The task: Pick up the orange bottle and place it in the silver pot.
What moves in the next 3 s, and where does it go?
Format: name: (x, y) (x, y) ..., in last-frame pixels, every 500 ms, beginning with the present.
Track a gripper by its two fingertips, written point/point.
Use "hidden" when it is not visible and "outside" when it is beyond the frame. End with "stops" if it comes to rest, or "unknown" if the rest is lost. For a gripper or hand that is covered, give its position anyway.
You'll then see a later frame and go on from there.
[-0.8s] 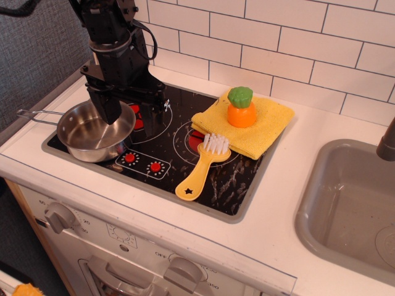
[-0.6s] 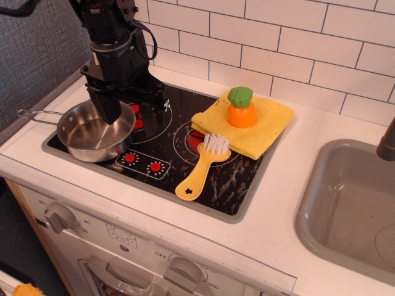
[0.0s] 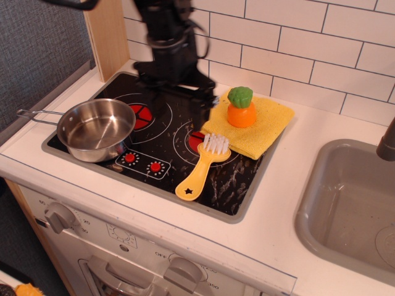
orange bottle with green top: (241, 108) (241, 108) (242, 109) (234, 101) (185, 84) (136, 104) (88, 124)
black robot gripper: (158, 115)/(198, 128) (196, 110)/(235, 123) (221, 108)/(256, 120) (215, 104)/(244, 113) (165, 86)/(196, 94) (114, 103)/(147, 111) (64, 119)/(98, 128)

